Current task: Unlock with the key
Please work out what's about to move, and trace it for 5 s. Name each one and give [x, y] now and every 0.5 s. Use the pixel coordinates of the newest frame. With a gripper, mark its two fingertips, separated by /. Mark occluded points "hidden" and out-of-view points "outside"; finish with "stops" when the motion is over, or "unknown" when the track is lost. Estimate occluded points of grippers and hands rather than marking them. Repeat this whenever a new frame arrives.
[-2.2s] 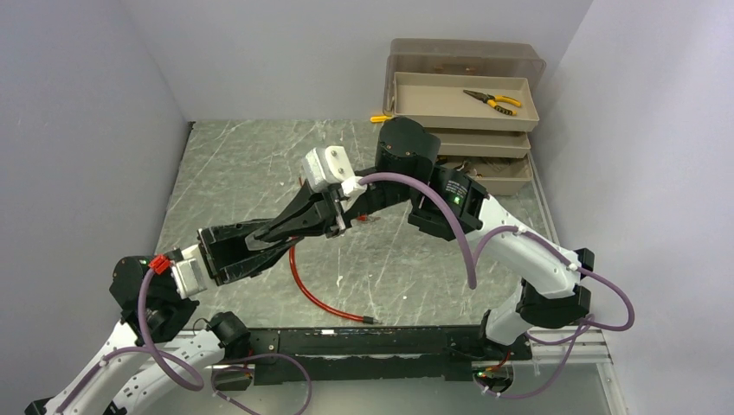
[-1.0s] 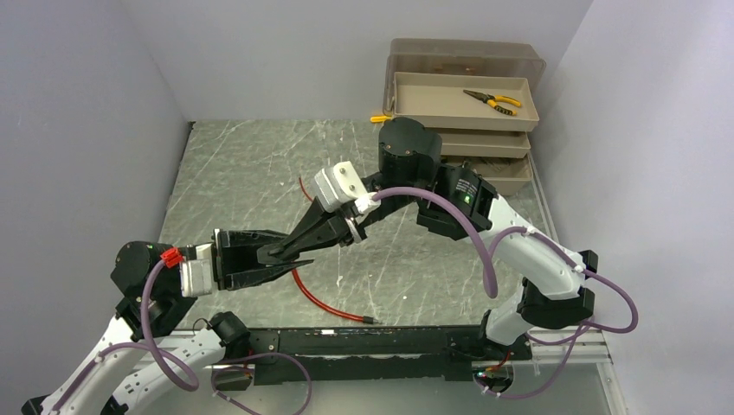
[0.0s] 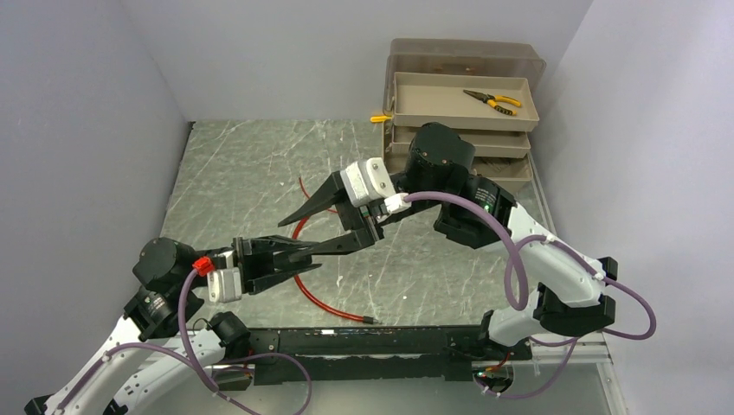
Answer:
black padlock: [291, 259] [287, 257] [283, 254] [279, 251] [275, 249] [279, 248] [291, 248] [301, 248] [290, 243] [280, 237] [280, 234]
robot's left gripper: [319, 244]/[321, 261] [315, 235]/[318, 252] [314, 234]/[317, 251] [313, 233]/[317, 250] [312, 233]/[315, 250] [312, 231]/[316, 247] [314, 230]/[318, 246] [318, 237]/[320, 251] [309, 240]/[310, 252] [306, 211]/[308, 212] [297, 222]/[301, 219]
robot's right gripper: [289, 254]/[279, 226] [281, 261]/[274, 239] [274, 252]/[272, 246] [272, 249]/[272, 247] [270, 250]/[270, 249] [271, 251]/[270, 250] [275, 256]/[270, 239] [318, 242]/[318, 209] [323, 251]/[329, 216] [341, 200]/[352, 187] [346, 215]/[350, 198]

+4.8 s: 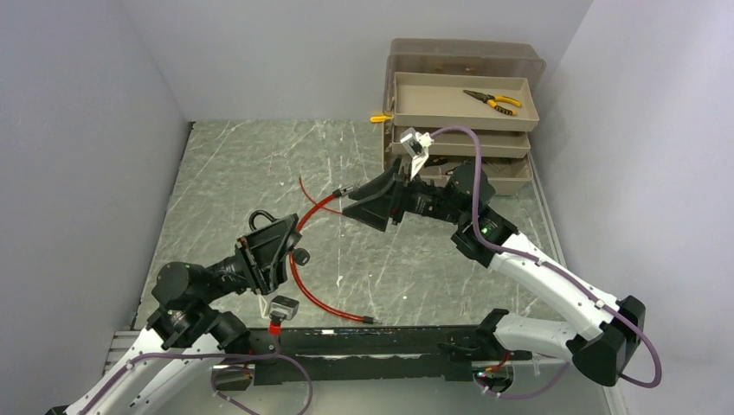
black padlock: [274, 234] [286, 234] [298, 234] [311, 234] [304, 237] [286, 242] [282, 243] [280, 243] [280, 243] [279, 245] [277, 252]
black-headed key: [299, 255] [310, 247] [320, 239] [331, 232] [325, 234] [310, 242] [306, 243] [305, 242] [303, 241] [308, 227] [315, 226]
robot's left gripper: [294, 218]/[298, 216] [303, 223]/[305, 222] [332, 250]/[328, 261] [325, 251]/[322, 261] [317, 242]/[315, 253] [310, 252]/[309, 264] [309, 248]/[308, 260] [308, 249]/[307, 261] [307, 250]/[306, 262] [306, 251]/[304, 263] [304, 256]/[302, 269]
robot's right gripper: [343, 209]/[348, 195] [345, 218]/[349, 199] [367, 229]/[373, 203] [360, 233]/[363, 215] [346, 220]/[347, 201] [321, 219]/[320, 202] [315, 212]/[316, 207] [309, 229]/[312, 211] [304, 232]/[304, 232] [322, 209]/[322, 208] [315, 222]/[315, 222]

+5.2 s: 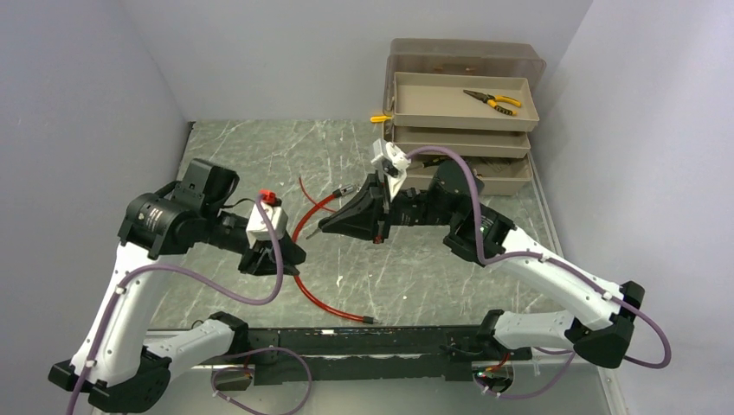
black padlock: [275, 257] [239, 231] [215, 227] [181, 237] [100, 315] [126, 215] [194, 209] [248, 243] [262, 244] stops
black-headed key: [318, 229] [325, 227] [324, 225] [323, 223] [322, 219] [326, 221] [321, 216] [304, 218] [280, 236] stops
robot's left gripper: [302, 259]/[299, 272] [259, 201]/[269, 216] [250, 219]/[261, 234] [185, 184]/[207, 188] [55, 298]/[94, 282] [77, 157]/[114, 160] [230, 182]/[245, 194] [276, 216]/[284, 231] [284, 222]/[290, 237] stops
robot's right gripper: [322, 226]/[322, 225] [331, 222]/[331, 222] [332, 221]/[332, 220] [328, 215]/[328, 214] [327, 216]/[327, 215] [330, 218]/[330, 217] [337, 204]/[337, 203] [294, 221]/[293, 220] [281, 233]/[281, 232] [275, 236]/[274, 236] [275, 237]/[275, 236]

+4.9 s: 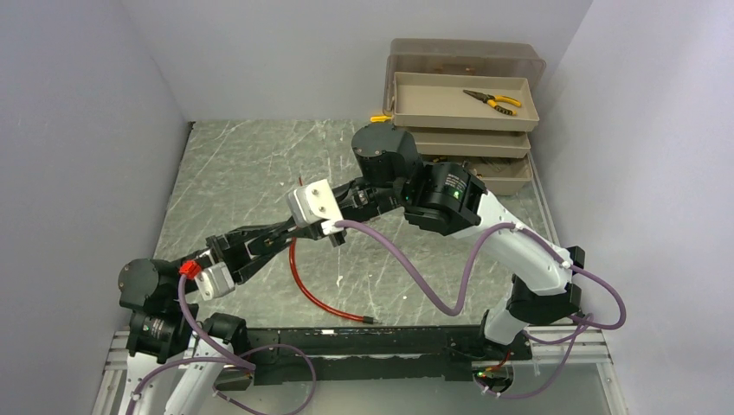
robot's right gripper: [275, 237]/[275, 236] [280, 237]/[280, 236] [281, 237]/[281, 236] [274, 238]/[274, 237] [276, 240]/[276, 239] [280, 243]/[279, 242] [277, 242]/[277, 242] [280, 245]/[277, 235] [296, 244]/[292, 216] [282, 245]/[278, 227] [279, 243]/[275, 230]

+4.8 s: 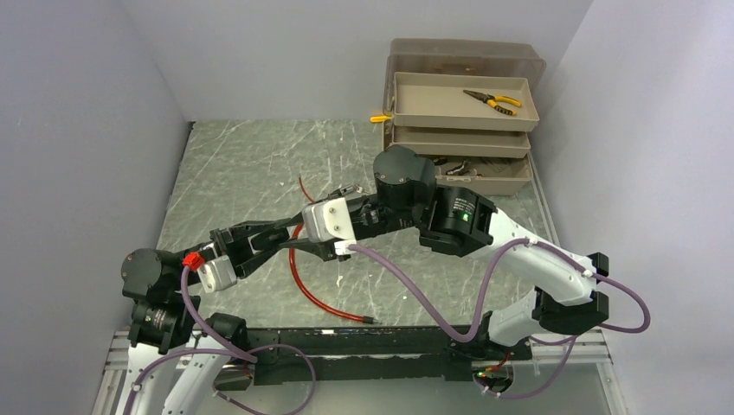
black padlock: [266, 238] [267, 235] [267, 231] [265, 226] [265, 223] [273, 230] [276, 235] [276, 237] [276, 237] [292, 227] [300, 218]
black-headed key: [281, 235] [280, 232] [279, 228] [277, 221] [278, 217] [288, 227] [290, 233] [290, 235] [290, 236] [300, 224] [304, 214]
robot's left gripper: [290, 219]/[296, 234] [290, 219]/[296, 234] [291, 220]/[296, 234] [285, 206]/[292, 219] [282, 198]/[289, 211] [299, 219]/[302, 234] [301, 223]/[303, 239] [302, 226]/[303, 242] [302, 222]/[303, 246] [298, 209]/[303, 259] [291, 205]/[306, 246]
robot's right gripper: [280, 244]/[276, 229] [273, 243]/[271, 237] [272, 237]/[272, 237] [274, 221]/[274, 220] [274, 212]/[276, 206] [295, 237]/[297, 211] [293, 241]/[293, 218] [283, 247]/[283, 224] [281, 245]/[281, 229] [300, 228]/[301, 214] [305, 222]/[306, 208]

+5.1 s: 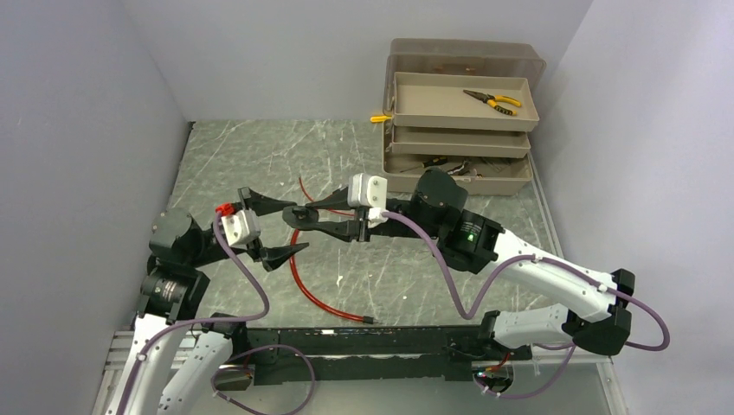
black padlock: [299, 216] [297, 210] [299, 192] [324, 196] [340, 213] [349, 238] [352, 251] stops
black-headed key: [303, 212] [302, 205] [304, 188] [328, 182] [345, 195] [357, 221] [361, 233] stops
robot's left gripper: [296, 204]/[308, 241] [303, 216]/[306, 228] [298, 214]/[299, 218] [295, 207]/[302, 232] [259, 167]/[287, 203] [244, 170]/[276, 201] [245, 172]/[276, 203] [244, 172]/[275, 203] [229, 172]/[263, 194] [218, 195]/[249, 203] [229, 215]/[258, 219]
robot's right gripper: [303, 221]/[305, 207] [301, 213]/[303, 199] [304, 195]/[309, 183] [327, 182]/[335, 176] [352, 213]/[359, 209] [358, 228]/[364, 227] [357, 239]/[362, 239] [359, 233]/[376, 233] [405, 182]/[431, 185] [482, 205]/[510, 222] [485, 203]/[515, 217]

